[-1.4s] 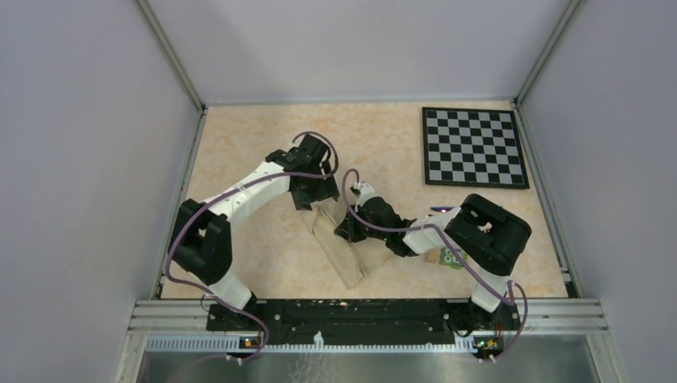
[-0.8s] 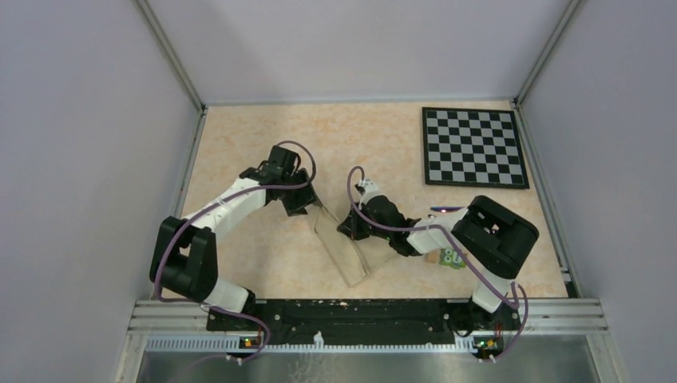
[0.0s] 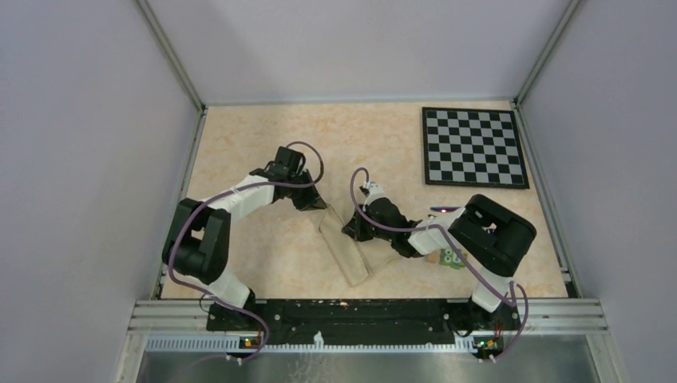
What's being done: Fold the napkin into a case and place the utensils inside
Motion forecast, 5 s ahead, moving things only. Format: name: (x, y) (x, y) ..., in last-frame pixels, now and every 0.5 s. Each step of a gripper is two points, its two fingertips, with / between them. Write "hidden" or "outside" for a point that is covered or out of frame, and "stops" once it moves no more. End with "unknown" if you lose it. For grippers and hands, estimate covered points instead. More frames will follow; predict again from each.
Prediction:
beige cloth napkin: (355, 240) (356, 240) (357, 239) (358, 238) (359, 234) (361, 231) (358, 227) (346, 223) stops
robot's left gripper: (325, 206)/(325, 206) (329, 212)/(329, 212) (331, 213)/(331, 213) (332, 213)/(332, 213) (334, 213)/(334, 213) (336, 213)/(336, 213) (339, 201)/(339, 201) (328, 191)/(343, 187) (346, 235)/(373, 233) (362, 248)/(386, 246) (369, 251)/(375, 251)
robot's right gripper: (344, 228)/(344, 228) (343, 228)/(345, 228) (321, 234)/(331, 227) (318, 252)/(324, 247) (344, 275)/(349, 270) (363, 282)/(371, 277) (377, 246)/(382, 246) (356, 243)/(366, 243) (408, 218)/(426, 222) (419, 218)/(438, 224) (410, 227)/(430, 233)

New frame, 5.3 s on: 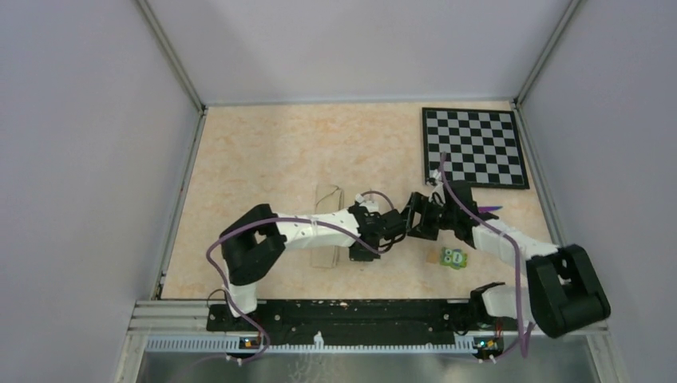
robot's left gripper: (362, 258)/(362, 258) (362, 256)/(362, 256) (366, 260)/(366, 260) (364, 258)/(385, 259) (340, 211)/(340, 211) (344, 218)/(344, 218) (347, 218)/(347, 218) (329, 221)/(336, 217) (322, 226)/(323, 225) stops
robot's right gripper: (391, 225)/(407, 232) (358, 219)/(369, 227) (362, 212)/(367, 217) (366, 215)/(366, 215) (370, 214)/(370, 214) (363, 209)/(363, 209) (338, 213)/(339, 213) (337, 210)/(337, 210) (335, 213)/(335, 213) (327, 222)/(327, 222) (323, 223)/(325, 222)

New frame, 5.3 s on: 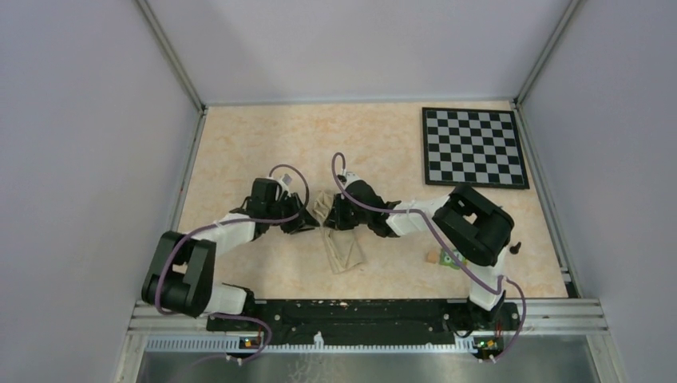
robot's left gripper: (314, 226)/(319, 224) (313, 206)/(324, 200) (300, 204)/(320, 196) (308, 202)/(317, 199) (309, 200)/(321, 195) (315, 198)/(316, 198) (317, 198)/(317, 198) (318, 198)/(318, 198) (318, 197)/(318, 197) (304, 202)/(321, 191) (310, 209)/(312, 208)
robot's right gripper: (325, 223)/(325, 223) (320, 227)/(325, 226) (320, 223)/(330, 219) (326, 218)/(336, 214) (319, 209)/(328, 203) (315, 208)/(324, 202) (310, 211)/(319, 204) (317, 206)/(321, 203) (312, 206)/(319, 201) (321, 208)/(321, 208) (325, 203)/(325, 203)

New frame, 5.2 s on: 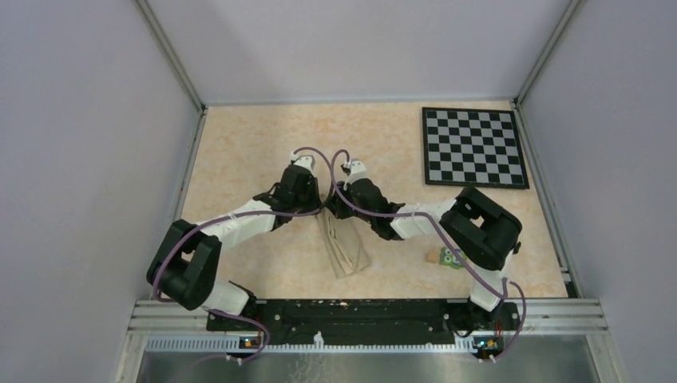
robot's right gripper: (327, 202)/(327, 202) (327, 203)/(327, 203) (328, 203)/(328, 203) (325, 211)/(325, 211) (322, 214)/(322, 214) (316, 214)/(316, 214) (314, 218)/(323, 215) (318, 211)/(325, 208) (314, 212)/(314, 211) (317, 213)/(322, 213) (316, 211)/(317, 211)

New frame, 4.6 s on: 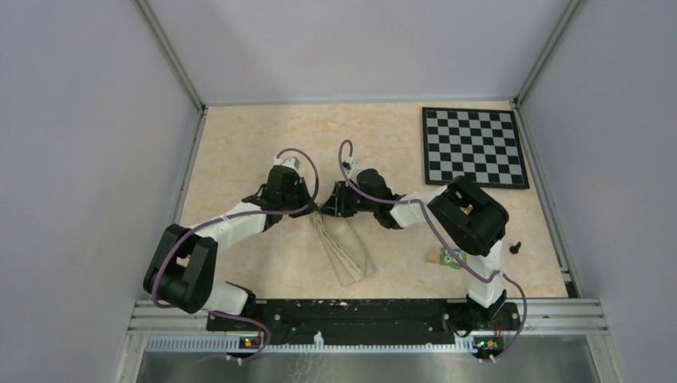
robot's left gripper: (317, 207)/(317, 207) (317, 209)/(317, 209) (315, 212)/(315, 212) (314, 212)/(314, 212) (298, 214)/(307, 210) (314, 226)/(317, 224) (306, 221)/(311, 219) (319, 219)/(324, 217) (310, 227)/(318, 222) (302, 223)/(311, 216) (303, 219)/(310, 213)
robot's right gripper: (320, 210)/(324, 210) (313, 213)/(314, 213) (321, 212)/(324, 212) (312, 220)/(312, 220) (324, 217)/(325, 217) (311, 217)/(311, 217) (325, 219)/(326, 219) (321, 228)/(322, 227) (310, 257)/(312, 256) (318, 235)/(332, 222) (324, 230)/(334, 220)

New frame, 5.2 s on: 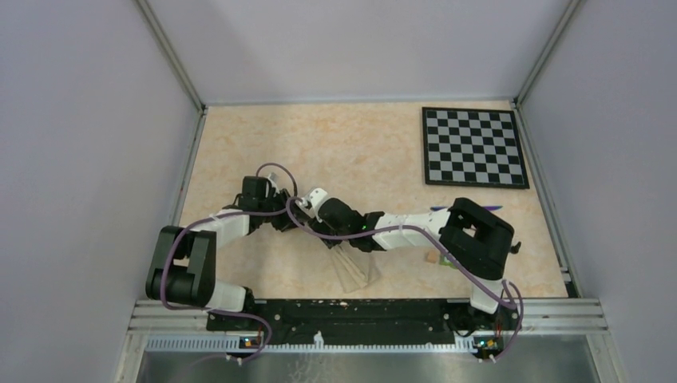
beige cloth napkin: (348, 254) (348, 254) (348, 253) (347, 252) (346, 251) (345, 250) (347, 250) (347, 246) (345, 242) stops
robot's left gripper: (304, 223)/(310, 218) (304, 229)/(308, 225) (307, 233)/(311, 229) (319, 241)/(324, 236) (329, 240)/(333, 237) (327, 241)/(330, 238) (330, 239)/(330, 239) (330, 240)/(330, 240) (317, 241)/(322, 237) (307, 211)/(308, 210) (312, 208)/(313, 208)
robot's right gripper: (322, 234)/(331, 224) (321, 233)/(328, 225) (325, 228)/(325, 228) (327, 222)/(327, 222) (326, 222)/(326, 222) (325, 221)/(325, 221) (327, 220)/(327, 220) (318, 216)/(318, 216) (319, 219)/(323, 217) (331, 220)/(331, 220) (322, 220)/(323, 220)

